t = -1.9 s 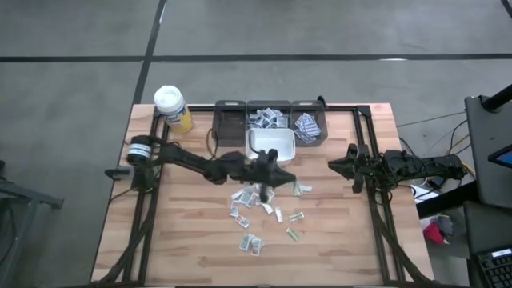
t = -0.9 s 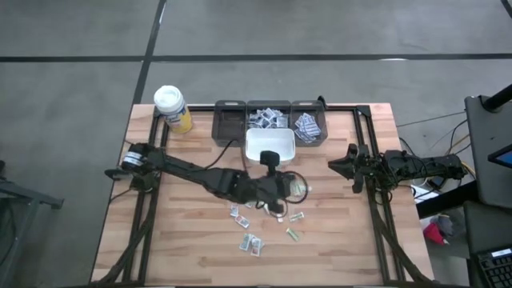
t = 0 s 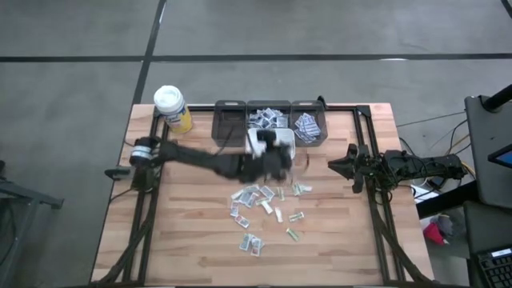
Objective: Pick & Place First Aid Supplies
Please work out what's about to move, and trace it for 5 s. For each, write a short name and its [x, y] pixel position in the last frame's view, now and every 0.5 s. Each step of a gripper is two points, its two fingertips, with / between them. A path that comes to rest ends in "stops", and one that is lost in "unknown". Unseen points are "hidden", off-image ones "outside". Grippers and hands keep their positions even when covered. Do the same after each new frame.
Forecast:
robot's left gripper: [287, 142]/[287, 142] [271, 102]/[271, 102] [265, 109]/[265, 109] [264, 108]/[266, 111] [276, 142]/[276, 147] [279, 186]/[279, 192] [287, 189]/[288, 194] [287, 186]/[288, 191] [282, 187]/[283, 193] [281, 191]/[281, 193] [286, 191]/[286, 191]

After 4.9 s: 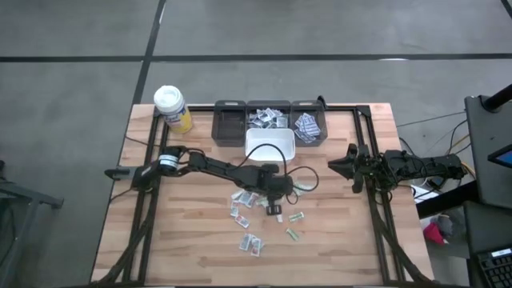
green and white sachet: hidden [281, 194] hidden hidden hidden hidden hidden hidden hidden [231, 126] [231, 126]
robot's left gripper: [283, 193]/[283, 193] [290, 189]/[290, 190] [286, 193]/[286, 197] [282, 191]/[282, 195] [283, 196]/[283, 196] [278, 173]/[278, 173] [256, 121]/[256, 121] [233, 117]/[233, 117] [232, 122]/[233, 123] [238, 123]/[240, 127] [280, 159]/[280, 164]

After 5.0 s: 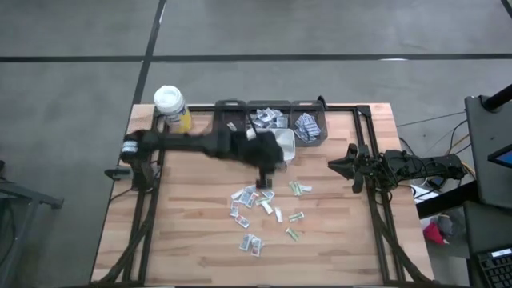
robot's left gripper: [280, 159]/[280, 164] [286, 186]/[286, 190] [272, 211]/[271, 216] [270, 208]/[268, 213] [267, 208]/[265, 212] [268, 209]/[267, 211] [269, 210]/[269, 210] [276, 210]/[276, 210] [263, 164]/[263, 164] [242, 123]/[242, 123] [226, 118]/[226, 118]

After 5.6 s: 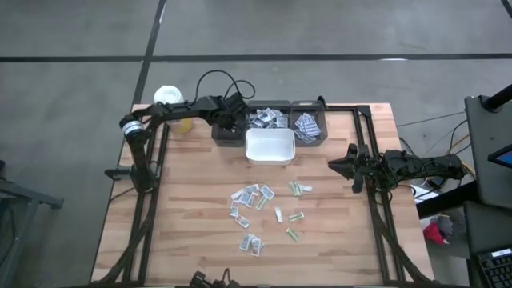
robot's left gripper: [231, 122]/[231, 122] [232, 126]/[232, 126] [237, 124]/[240, 126] [264, 148]/[265, 152] [272, 188]/[273, 193] [269, 198]/[271, 202] [266, 199]/[269, 203] [266, 199]/[269, 203] [263, 202]/[266, 205] [267, 207]/[267, 207] [279, 178]/[279, 178]

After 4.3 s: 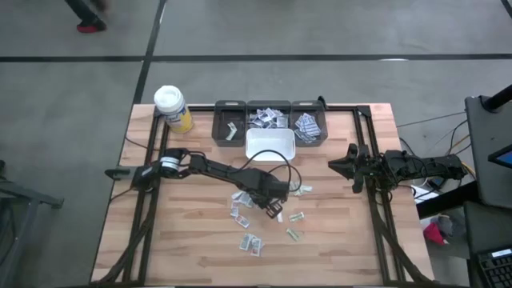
robot's left gripper: [264, 203]/[264, 204] [278, 208]/[278, 208] [261, 132]/[261, 132] [243, 105]/[243, 105] [235, 115]/[235, 115] [235, 120]/[235, 120] [234, 122]/[238, 124] [259, 132]/[262, 135] [277, 171]/[278, 176] [288, 201]/[286, 206] [287, 206]/[285, 210]

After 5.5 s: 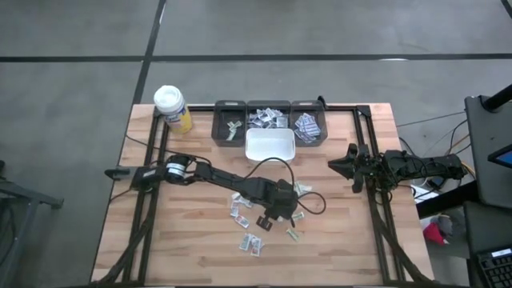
narrow white sachet: [278, 214] hidden hidden hidden hidden [230, 122] [229, 127] stops
robot's left gripper: [284, 210]/[282, 214] [282, 213]/[282, 213] [289, 189]/[289, 189] [262, 142]/[262, 142] [234, 118]/[234, 118] [229, 116]/[229, 116] [228, 125]/[228, 125] [231, 127]/[231, 127] [237, 123]/[240, 125] [269, 146]/[270, 150] [263, 173]/[265, 177]

